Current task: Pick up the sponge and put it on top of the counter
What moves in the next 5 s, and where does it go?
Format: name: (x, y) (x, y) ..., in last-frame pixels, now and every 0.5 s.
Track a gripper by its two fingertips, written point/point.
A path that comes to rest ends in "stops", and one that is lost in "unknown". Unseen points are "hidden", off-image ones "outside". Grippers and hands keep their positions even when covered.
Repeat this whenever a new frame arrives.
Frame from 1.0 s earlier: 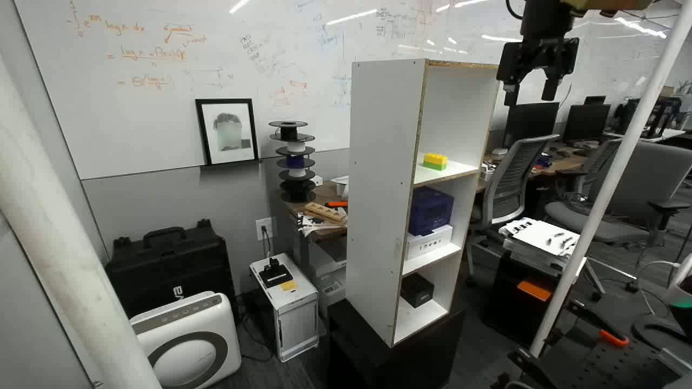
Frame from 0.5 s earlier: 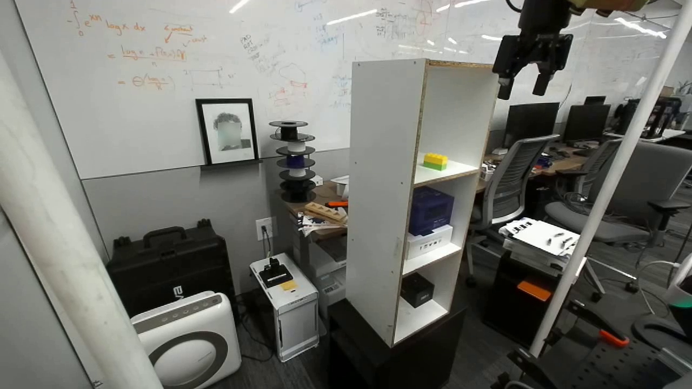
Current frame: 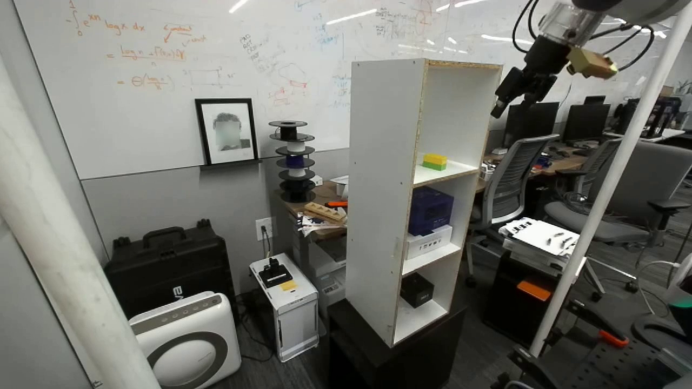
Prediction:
yellow and green sponge block: (435, 162) (435, 162) (435, 162) (435, 162) (442, 161) (454, 158) (477, 149) (492, 104) (496, 37) (479, 13) (457, 43)
gripper: (517, 116)/(496, 117) (494, 148)/(480, 148) (464, 147)/(446, 149) (450, 157)/(431, 160) (443, 166)/(434, 167) (456, 161)/(448, 163) (488, 167)/(479, 168) (495, 114)/(484, 112) (500, 34)/(488, 30) (483, 16)/(470, 13) (457, 51)/(443, 49)

